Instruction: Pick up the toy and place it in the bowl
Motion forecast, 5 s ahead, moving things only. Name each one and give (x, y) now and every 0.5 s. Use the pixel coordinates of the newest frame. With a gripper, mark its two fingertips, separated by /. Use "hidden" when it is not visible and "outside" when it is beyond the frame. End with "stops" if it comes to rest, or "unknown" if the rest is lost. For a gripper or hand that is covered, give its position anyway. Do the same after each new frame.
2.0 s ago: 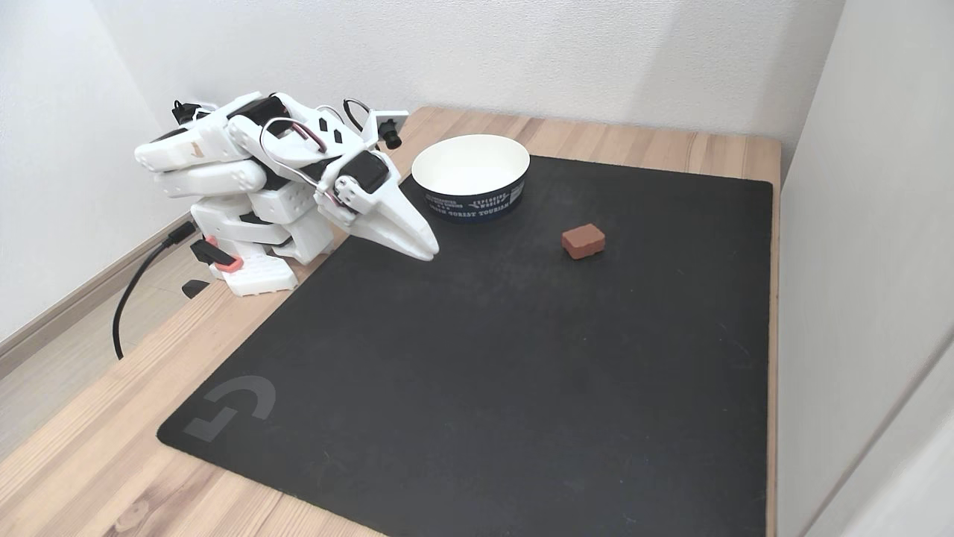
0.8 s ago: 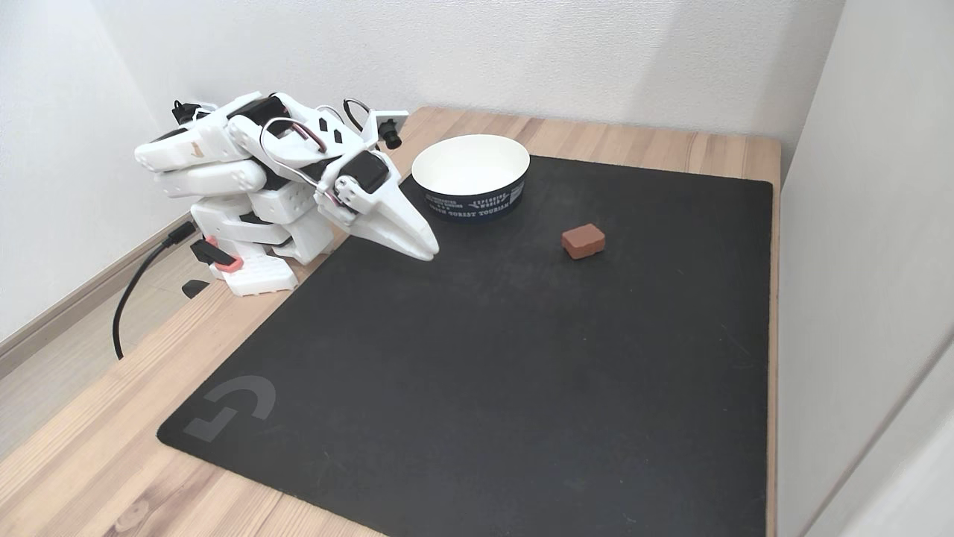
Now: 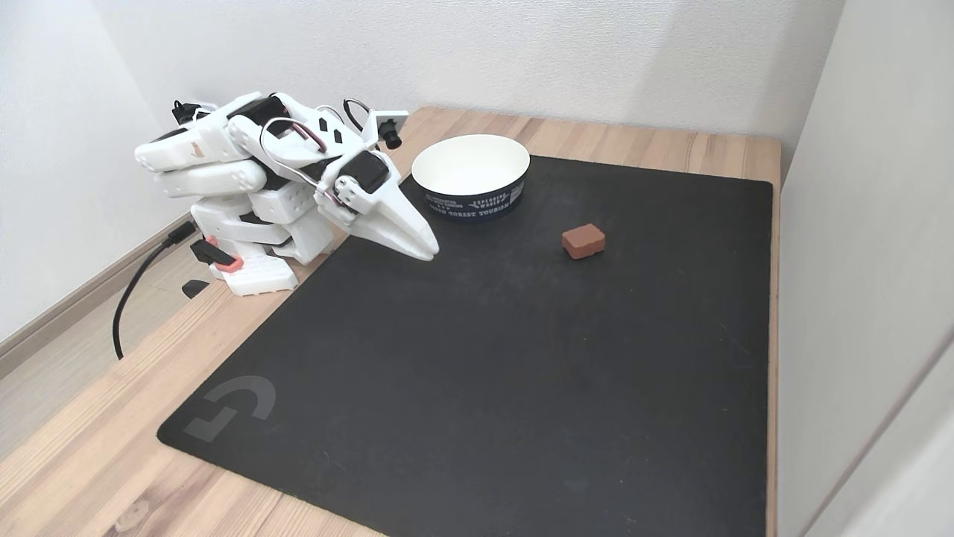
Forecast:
gripper: (432, 260)/(432, 260) (432, 260)/(432, 260) (432, 260)/(432, 260) (432, 260)/(432, 260) (432, 260)/(432, 260) (429, 253)/(429, 253) (460, 192)/(460, 192) (545, 188)/(545, 188) (593, 215)/(594, 214) stops

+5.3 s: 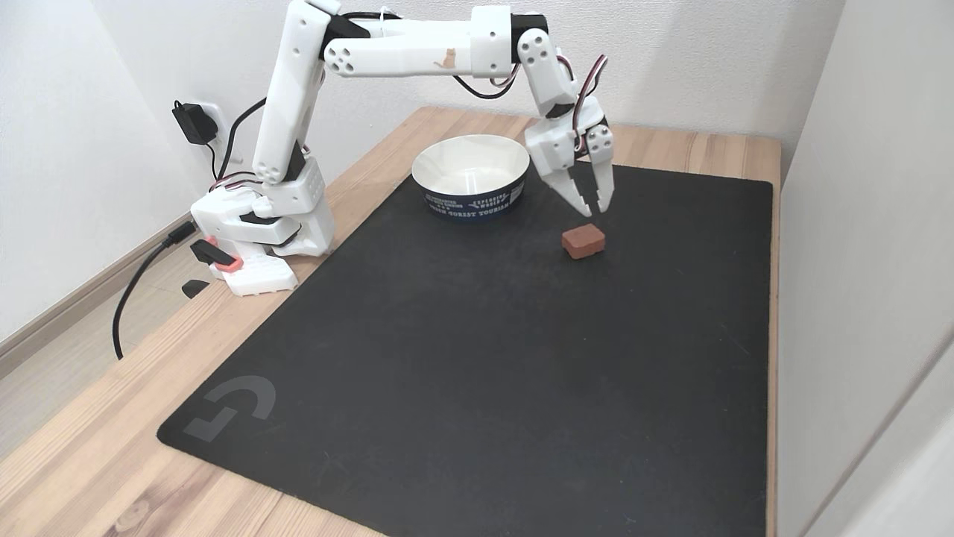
brown toy block: (583, 242) (583, 242) (583, 242) (583, 242) (583, 242) (583, 242) (578, 244) (593, 218) (596, 128) (560, 36) (488, 119)
gripper: (593, 216)/(594, 215) (584, 221)/(585, 221) (577, 226)/(589, 220) (554, 234)/(599, 217) (553, 258)/(598, 244) (550, 273)/(593, 262) (551, 272)/(567, 268) (572, 258)/(582, 255) (616, 124)/(625, 116) (554, 58)/(561, 49) (481, 133)/(487, 126)

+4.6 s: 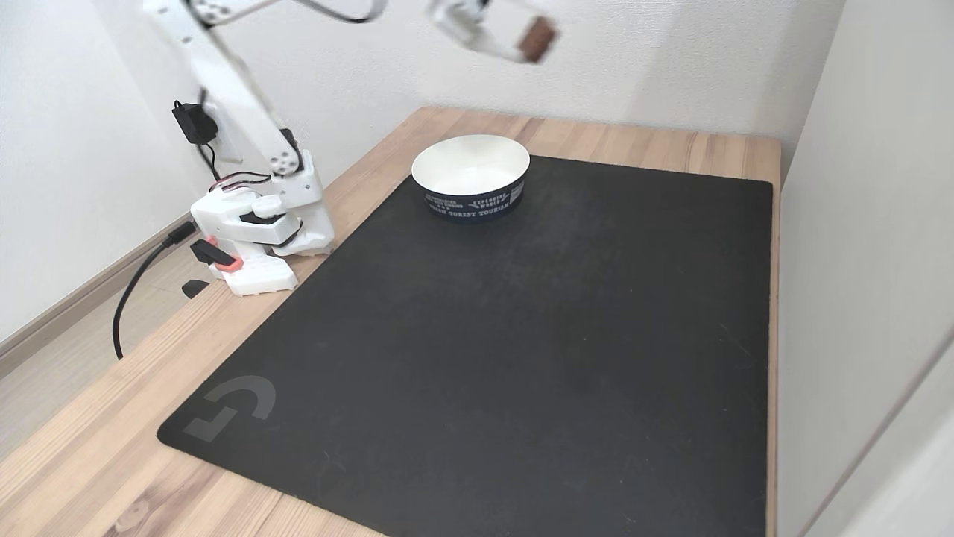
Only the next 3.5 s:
brown toy block: (537, 39) (475, 139) (470, 155) (484, 170) (493, 179) stops
gripper: (535, 60)/(542, 51) (472, 151)/(478, 145) (464, 170)/(473, 161) (462, 176)/(479, 160) (489, 126)/(489, 126) (461, 210)/(461, 210) (436, 255)/(436, 255) (436, 256)/(436, 255)

